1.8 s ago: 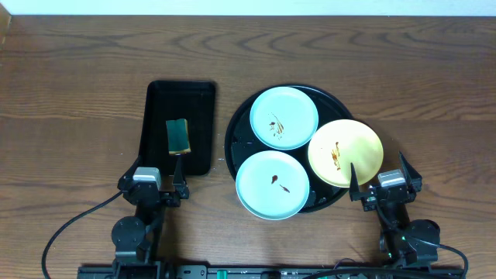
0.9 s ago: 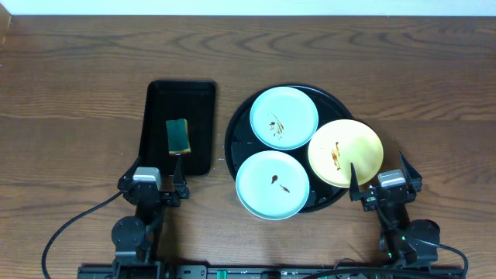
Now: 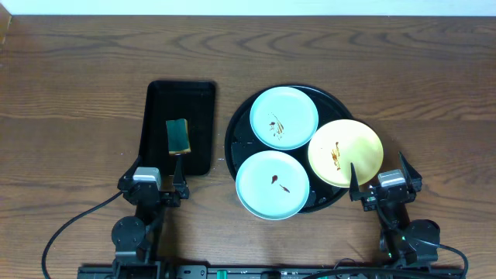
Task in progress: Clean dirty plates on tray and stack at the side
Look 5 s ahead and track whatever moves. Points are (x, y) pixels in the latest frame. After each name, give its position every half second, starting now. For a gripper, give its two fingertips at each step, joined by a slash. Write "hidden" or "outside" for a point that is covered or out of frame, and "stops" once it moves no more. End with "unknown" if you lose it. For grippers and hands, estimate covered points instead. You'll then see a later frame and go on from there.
robot's left gripper: (141, 158)/(179, 159) (142, 158)/(179, 160) (145, 159)/(181, 160) (141, 154)/(178, 155) (139, 128)/(176, 126) (151, 128)/(182, 125) (161, 141)/(186, 137) (166, 137)/(188, 134) (167, 138)/(186, 136) (171, 139)/(191, 138) (167, 137)/(187, 136)
robot's right gripper: (353, 164)/(396, 154) (354, 163)/(397, 155) (361, 164)/(403, 163) (353, 156)/(393, 154) (351, 147)/(391, 146) (356, 148)/(397, 150) stops

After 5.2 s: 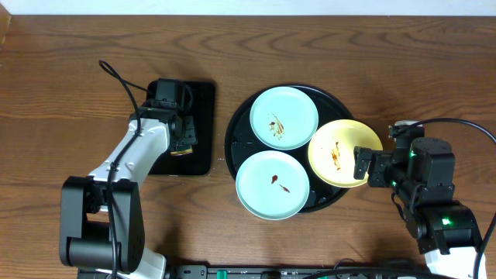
green and yellow sponge: (181, 137) (181, 137) (181, 137) (181, 137) (181, 137) (181, 137) (181, 137) (181, 137) (181, 136) (187, 131) (194, 126)
robot's left gripper: (166, 136)/(187, 134) (169, 138)/(190, 136) (170, 140)/(191, 138) (171, 141)/(190, 139) (171, 141)/(190, 139) (170, 141)/(191, 139) (172, 140)/(189, 138) (177, 139)/(184, 138) (180, 139)/(181, 139) (177, 133)/(178, 133) (193, 131)/(195, 131)
robot's right gripper: (356, 149)/(397, 151) (356, 149)/(397, 151) (356, 149)/(397, 151) (356, 151)/(397, 153) (356, 151)/(397, 153) (356, 151)/(397, 153) (356, 151)/(397, 153) (356, 151)/(397, 153) (356, 154)/(397, 157) (366, 151)/(402, 154) (374, 149)/(393, 154)

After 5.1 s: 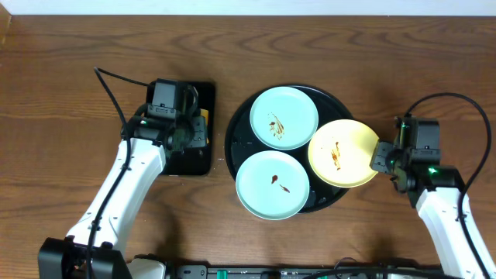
green and yellow sponge: (195, 125) (193, 124) (191, 122) hidden hidden hidden (181, 104) (192, 105) (260, 113) (307, 129) (335, 149)
yellow plate: (346, 153) (346, 153) (343, 153) (338, 154) (336, 154) stops
mint plate with brown streaks: (284, 118) (284, 118) (282, 118) (277, 119) (275, 120) stops
robot's left gripper: (194, 131)/(195, 131) (190, 131)/(192, 131) (188, 129)/(189, 129) (184, 127)/(185, 127) (172, 112)/(174, 112) (174, 112)/(175, 112) (179, 111)/(180, 111) (183, 111)/(184, 111) (259, 117)/(261, 117) (306, 141)/(307, 141) (330, 154)/(331, 155)
robot's right gripper: (376, 150)/(395, 155) (365, 157)/(383, 162) (369, 156)/(376, 158) (371, 157)/(371, 157) stops

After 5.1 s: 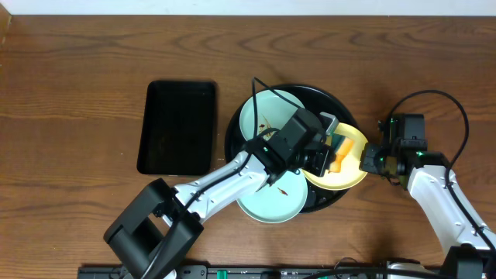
green and yellow sponge: (341, 153) (339, 160) (332, 156) (316, 141) (298, 131) (255, 118) (209, 110) hidden hidden hidden hidden
yellow plate: (334, 156) (335, 156) (334, 156) (334, 155) (334, 155) (342, 148) (367, 126) (378, 128) (384, 127) (385, 125) (385, 119)
robot's left gripper: (334, 155)/(335, 155) (334, 163)/(336, 163) (329, 162)/(330, 162) (312, 144)/(313, 144) (301, 132)/(303, 133) (244, 134)/(246, 134) (206, 126)/(207, 125) (198, 125)/(200, 124) stops
robot's right gripper: (369, 158)/(369, 158) (369, 158)/(369, 158) (368, 161)/(368, 161) (368, 163)/(368, 163) (369, 163)/(369, 163) (377, 154)/(377, 154) (402, 118)/(402, 118) (386, 115)/(388, 115) (417, 127)/(434, 135) (416, 141)/(430, 153) (409, 149)/(409, 149)

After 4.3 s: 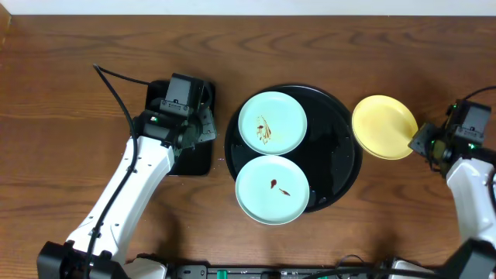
yellow plate: (385, 127) (385, 121) (385, 115) (374, 113) (347, 118) (357, 119) (384, 124) (414, 135) (422, 132) (433, 135) (434, 135)
robot's right gripper: (418, 137)/(433, 147) (407, 148)/(415, 155) (412, 143)/(412, 143) (410, 112)/(410, 112) (384, 110)/(384, 110) (389, 110)/(389, 110) (425, 130)/(425, 130) (442, 162)/(442, 162) (462, 148)/(462, 148) (442, 142)/(455, 158) (359, 107)/(377, 109)

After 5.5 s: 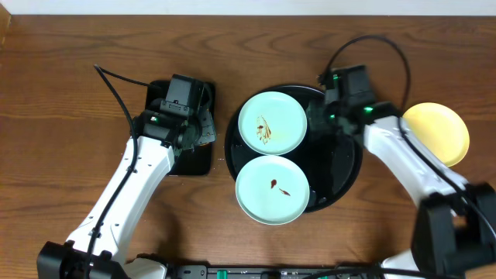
green and yellow sponge: (197, 129) (231, 124) (265, 118) (271, 124) (269, 132) (247, 119) (213, 102) (189, 105) hidden hidden hidden
mint plate with brown streaks: (273, 123) (274, 125) (275, 127) (275, 127) (275, 127) (276, 128) (286, 125) (311, 104) (327, 95) (336, 98) (346, 103)
mint plate with red spots: (272, 190) (275, 192) (278, 193) (279, 194) stops
robot's left gripper: (197, 129)/(199, 129) (206, 123)/(208, 123) (260, 118)/(262, 118) (279, 136)/(280, 136) (260, 134)/(262, 134) (245, 122)/(246, 122) (210, 115)/(211, 114) (181, 116)/(182, 115) (165, 115)/(167, 114) stops
robot's right gripper: (308, 113)/(323, 111) (304, 125)/(304, 125) (306, 128)/(306, 128) (306, 129)/(306, 129) (307, 129)/(307, 129) (308, 130)/(308, 130) (319, 125)/(319, 125) (351, 94)/(351, 94) (364, 86)/(364, 86) (371, 85)/(371, 85) (387, 101)/(387, 101)

